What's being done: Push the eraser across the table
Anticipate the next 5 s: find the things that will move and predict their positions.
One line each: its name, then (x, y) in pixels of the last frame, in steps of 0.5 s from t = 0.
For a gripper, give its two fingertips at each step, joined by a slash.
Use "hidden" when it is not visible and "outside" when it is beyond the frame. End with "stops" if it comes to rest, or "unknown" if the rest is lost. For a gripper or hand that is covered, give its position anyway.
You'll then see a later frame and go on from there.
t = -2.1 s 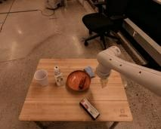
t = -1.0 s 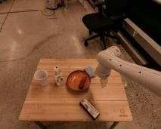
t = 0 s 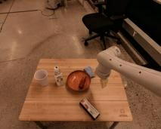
robot's right gripper: (102, 88)/(93, 76) (101, 88)/(93, 76) (100, 94)/(91, 83) (98, 105)/(87, 93) (93, 111)/(82, 99) (89, 114)/(83, 108) (85, 113)/(84, 112) (85, 112)/(84, 112) (85, 111)/(84, 110) (84, 114)/(83, 113) (82, 115)/(81, 114)

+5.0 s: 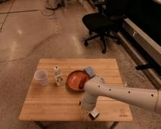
black eraser with white label: (89, 108) (90, 107) (91, 105) (97, 101) (99, 101) (102, 101) (103, 102) (104, 102) stops
robot's right gripper: (82, 115)/(81, 114) (81, 111)/(80, 110) (83, 106)/(82, 106) (88, 101)/(87, 100) (91, 97)/(90, 96) (96, 95)/(96, 95) (101, 94)/(101, 93) (105, 94)/(105, 93) (106, 96)/(105, 95) (101, 101)/(100, 100) (97, 108)/(96, 107)

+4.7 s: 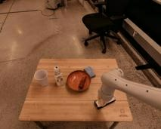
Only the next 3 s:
black eraser with white label: (105, 102) (105, 102) (105, 102) (108, 100) (110, 99) (113, 97) (116, 95)
robot's right gripper: (100, 104)/(99, 103) (95, 110)/(94, 109) (89, 113)/(88, 113) (90, 110)/(89, 110) (94, 105)/(93, 104) (99, 101)/(98, 100) (103, 97)/(102, 97)

